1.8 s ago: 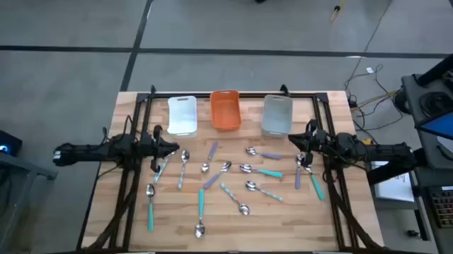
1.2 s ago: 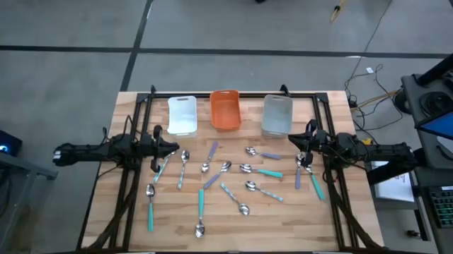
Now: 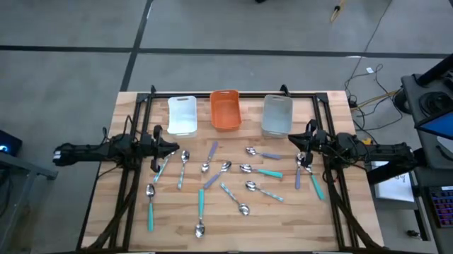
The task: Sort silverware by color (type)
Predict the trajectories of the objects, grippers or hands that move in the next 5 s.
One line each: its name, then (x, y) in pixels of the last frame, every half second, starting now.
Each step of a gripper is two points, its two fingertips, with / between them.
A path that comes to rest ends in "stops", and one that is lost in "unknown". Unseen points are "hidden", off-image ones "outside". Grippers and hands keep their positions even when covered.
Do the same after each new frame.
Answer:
robot's left gripper: (179, 147)/(179, 147) (179, 147)/(179, 147) (179, 147)/(179, 147) (179, 147)/(179, 147) (179, 146)/(179, 146) (175, 142)/(175, 142) (167, 137)/(167, 137) (171, 140)/(171, 140) (173, 143)/(173, 143) (169, 142)/(169, 142) (151, 130)/(151, 130)
robot's right gripper: (285, 139)/(285, 138) (285, 139)/(285, 138) (285, 139)/(285, 138) (285, 139)/(285, 138) (285, 139)/(285, 138) (284, 139)/(284, 138) (279, 136)/(279, 136) (270, 137)/(270, 136) (254, 153)/(254, 153) (250, 174)/(250, 173) (250, 180)/(250, 180)

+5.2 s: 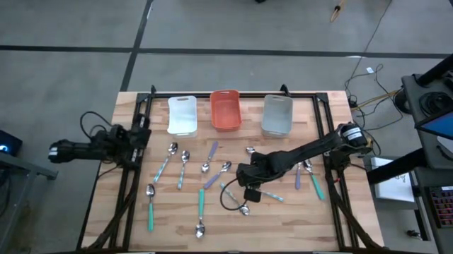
teal-handled spoon: (261, 171) (261, 171) (261, 171) (261, 171) (261, 171) (261, 171) (261, 171) (261, 169) (258, 167) (244, 156) (234, 125)
robot's left gripper: (152, 132)/(152, 132) (159, 137)/(159, 137) (152, 113)/(152, 113) (153, 114)/(153, 114) (153, 114)/(153, 114) (155, 115)/(155, 115) (157, 116)/(157, 116) stops
robot's right gripper: (247, 181)/(247, 180) (242, 181)/(242, 180) (231, 168)/(232, 168) (224, 168)/(225, 167) (234, 174)/(235, 173) (257, 173)/(258, 166) (262, 175)/(263, 168) (262, 173)/(263, 170) (261, 171)/(261, 170) (243, 157)/(244, 156) (233, 127)/(234, 126)

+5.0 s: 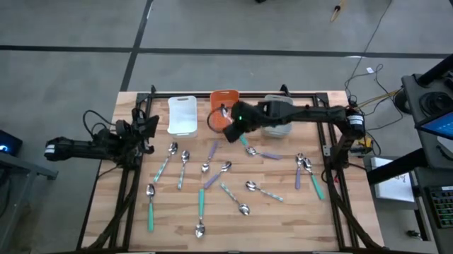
teal-handled spoon: (234, 125) (239, 90) (258, 95) (274, 102) (277, 109) (276, 111) (273, 115) stops
robot's left gripper: (159, 117)/(159, 117) (159, 117)/(159, 117) (159, 117)/(159, 117) (159, 117)/(159, 117) (160, 117)/(160, 117) (159, 117)/(159, 117) (159, 117)/(159, 117) (159, 117)/(159, 117) (167, 121)/(167, 121) (174, 123)/(174, 123) (176, 118)/(176, 118)
robot's right gripper: (233, 127)/(234, 126) (237, 92)/(238, 92) (262, 89)/(263, 88) (275, 109)/(276, 108) (278, 114)/(279, 114) (277, 114)/(278, 114) (273, 116)/(274, 115) (272, 117)/(276, 116) (266, 110)/(269, 108) (250, 130)/(250, 128) (251, 132)/(251, 130)

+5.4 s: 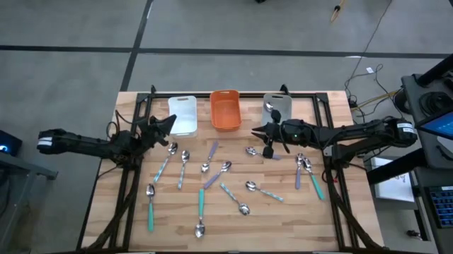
robot's left gripper: (176, 116)/(176, 116) (175, 114)/(175, 114) (177, 115)/(177, 115) (181, 118)/(181, 118) (199, 142)/(199, 142) (198, 156)/(198, 156) (183, 169)/(183, 169) (177, 168)/(182, 170) (180, 170)/(185, 173) (181, 170)/(183, 171) (181, 170)/(181, 170)
robot's right gripper: (251, 132)/(251, 130) (242, 135)/(243, 133) (236, 137)/(236, 135) stops

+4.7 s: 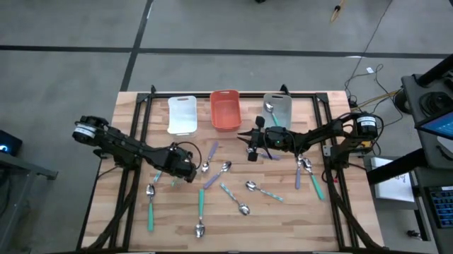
spoon with blue patterned handle: (182, 169) (184, 168) (188, 164) (194, 144) (190, 114) (178, 99) (180, 106) (182, 113) (183, 119) stops
robot's left gripper: (181, 170)/(181, 171) (182, 170)/(182, 170) (188, 167)/(188, 167) (195, 145)/(195, 145) (189, 109)/(189, 109) (178, 103)/(178, 103) (180, 115)/(180, 115) (180, 117)/(181, 117) (182, 113)/(184, 114) (200, 115)/(201, 117) (202, 118)/(203, 121)
robot's right gripper: (236, 136)/(237, 134) (236, 136)/(237, 134) (236, 136)/(237, 134) (236, 136)/(237, 134) (236, 136)/(237, 134) (237, 136)/(237, 134) (237, 136)/(237, 134) (237, 136)/(237, 134) (237, 136)/(237, 134) (235, 137)/(236, 135) (244, 146)/(245, 145)

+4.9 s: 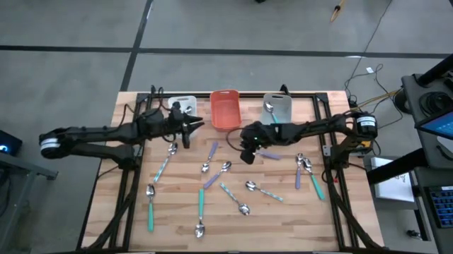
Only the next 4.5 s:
robot's left gripper: (203, 119)/(204, 122) (201, 113)/(202, 116) (201, 114)/(202, 118) (200, 114)/(201, 117) (198, 116)/(199, 119) (193, 116)/(194, 120) (191, 109)/(192, 112) stops
robot's right gripper: (240, 145)/(240, 144) (261, 150)/(262, 149) (262, 156)/(266, 151) (262, 158)/(266, 153) (272, 155)/(275, 150) (271, 147)/(273, 143) (266, 153)/(268, 148) (260, 156)/(261, 151) (261, 156)/(261, 155) (245, 147)/(246, 147)

